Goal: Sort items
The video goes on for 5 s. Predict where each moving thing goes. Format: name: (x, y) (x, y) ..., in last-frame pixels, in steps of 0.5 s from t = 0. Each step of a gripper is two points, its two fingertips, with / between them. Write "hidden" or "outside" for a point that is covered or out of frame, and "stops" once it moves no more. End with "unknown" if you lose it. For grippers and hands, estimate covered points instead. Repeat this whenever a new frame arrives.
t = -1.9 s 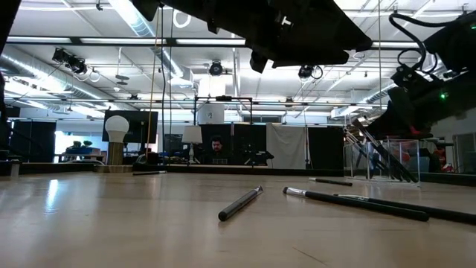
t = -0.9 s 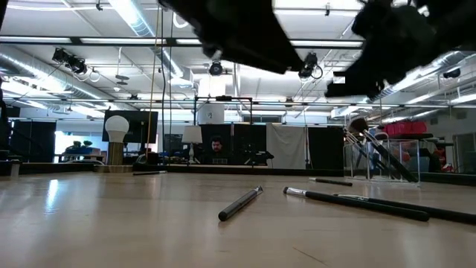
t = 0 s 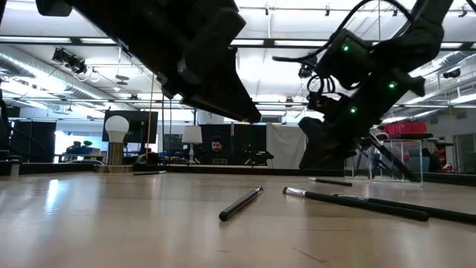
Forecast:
thin black makeup brush: (330, 182) (330, 182) (336, 182) (340, 182) (336, 181) (336, 181) (337, 182) (338, 182) (336, 182) (336, 182) (318, 182)
clear acrylic brush holder: (384, 160) (388, 160) (390, 160) (394, 160) (398, 161) stops
robot's left gripper: (244, 117)/(257, 117) (247, 115)/(260, 114) (248, 113)/(262, 112) (248, 113)/(262, 112) (249, 112)/(262, 111) stops
robot's right gripper: (300, 167)/(314, 166) (304, 173)/(315, 173) (298, 180)/(306, 181) (324, 172)/(333, 173) (331, 176)/(344, 175) (315, 171)/(327, 172) (317, 181)/(322, 184) (343, 162)/(353, 165) (319, 174)/(335, 174) (322, 179)/(338, 179) (308, 186)/(315, 184)

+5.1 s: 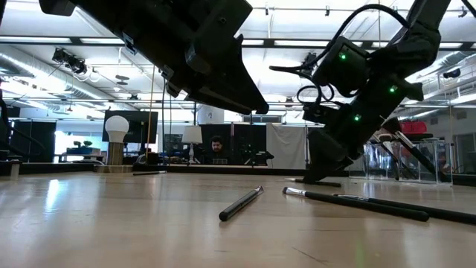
thin black makeup brush: (314, 182) (316, 182) (318, 182) (324, 135) (330, 88) (333, 70) (331, 94) (328, 118) (327, 129) (331, 124) (353, 99)
robot's left gripper: (251, 110)/(265, 108) (251, 110)/(265, 108) (250, 109)/(264, 107) (236, 130)/(248, 131) (275, 83)/(284, 72) (301, 28)/(310, 14) (304, 27)/(305, 26) (295, 86)/(296, 85) (296, 96)/(297, 94) (295, 93)/(298, 89) (269, 83)/(278, 71)
robot's right gripper: (308, 190)/(315, 188) (294, 187)/(301, 185) (310, 192)/(310, 192) (304, 178)/(304, 178) (302, 60)/(302, 61) (312, 43)/(311, 44) (313, 45)/(312, 46) (333, 100)/(322, 108) (298, 110)/(294, 113) (291, 108)/(291, 109) (339, 68)/(339, 68)

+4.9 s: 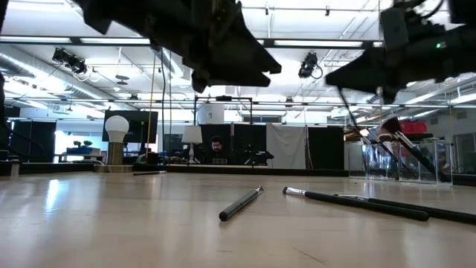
thin black makeup brush: (346, 104) (380, 77) (368, 105) (367, 126) (369, 140) (371, 152) (371, 153) (371, 153) (371, 153) (371, 153) (364, 153)
clear acrylic brush holder: (400, 162) (400, 162) (400, 162) (400, 162) (400, 162) (400, 162) (400, 162) (400, 162) (400, 162) (400, 162) (387, 161)
robot's left gripper: (270, 83)/(279, 70) (263, 91)/(274, 82) stops
robot's right gripper: (324, 80)/(324, 80) (370, 61)/(371, 61) (359, 98)/(359, 98) (360, 116)/(360, 117) (355, 129)/(355, 129) (348, 130)/(356, 132) (328, 107)/(336, 109) (379, 76)/(381, 81) (429, 133)/(430, 132) (429, 147)/(431, 148) (390, 139)/(394, 145)

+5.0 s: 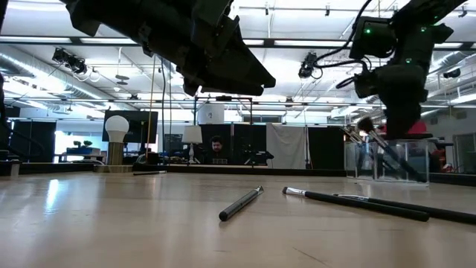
black makeup brush with silver ferrule: (150, 173) (150, 173) (150, 173) (150, 173) (150, 173) (150, 173) (149, 173) (149, 173) (155, 174) (169, 170) (204, 123)
robot's left gripper: (263, 92)/(273, 83) (263, 92)/(273, 83) (245, 98)/(253, 91) (160, 133)/(169, 137) (142, 164)/(161, 171) (151, 161)/(169, 167) (149, 174)/(164, 174) (146, 182)/(150, 182) (158, 184)/(159, 184) (181, 177)/(181, 177) (216, 131)/(217, 130)
robot's right gripper: (390, 139)/(394, 145) (382, 111)/(385, 121) (385, 24)/(371, 48) (392, 72)/(375, 93) (380, 75)/(364, 96) (380, 73)/(363, 95) (379, 71)/(362, 93) (370, 64)/(355, 87) (370, 64)/(355, 87) (371, 64)/(356, 87) (363, 73)/(349, 91)

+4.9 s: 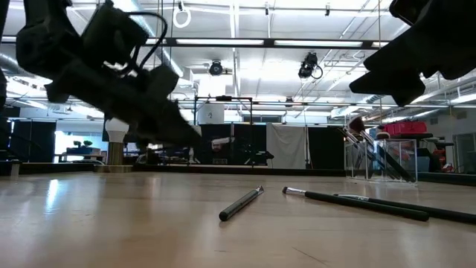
black makeup brush with silver ferrule: (191, 146) (254, 31) hidden hidden (301, 27) (377, 74) (369, 114) (367, 142) (371, 152) stops
robot's left gripper: (204, 146)/(204, 145) (269, 30)/(269, 28) outside outside (270, 28)/(273, 12) (269, 72)/(277, 53) (271, 87)/(279, 69) (271, 86)/(280, 69) (271, 86)/(280, 69) (270, 75)/(278, 56) (248, 104)/(261, 92)
robot's right gripper: (365, 68)/(351, 89) (334, 57)/(322, 72) outside outside outside (386, 53)/(386, 53) (368, 87)/(368, 87) (368, 123)/(369, 124) (367, 119)/(373, 121) (365, 70)/(367, 77) outside/(401, 9)

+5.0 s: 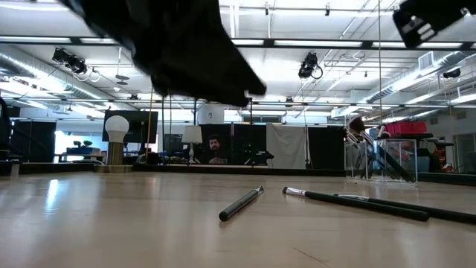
black makeup brush with silver ferrule: (241, 203) (242, 203) (236, 197) (205, 195) (185, 193) (181, 191) (257, 135) (287, 86) (297, 66) (323, 76) (361, 71)
robot's left gripper: (248, 104)/(261, 92) (241, 189)/(261, 190) (230, 201)/(237, 205) (222, 186)/(226, 188) (207, 190)/(219, 195) (197, 197)/(198, 198) (288, 132)/(288, 132) (341, 45)/(342, 44) (341, 44)/(342, 42) (340, 43)/(342, 41) (324, 84)/(338, 68)
robot's right gripper: outside/(401, 9) (403, 82)/(396, 85) (399, 82)/(392, 85) (397, 78)/(391, 80) (397, 77)/(390, 80) (397, 76)/(390, 79) (395, 94)/(389, 97) (344, 80)/(338, 85) (356, 21)/(348, 29) (360, 54)/(360, 55) (386, 20)/(385, 21)

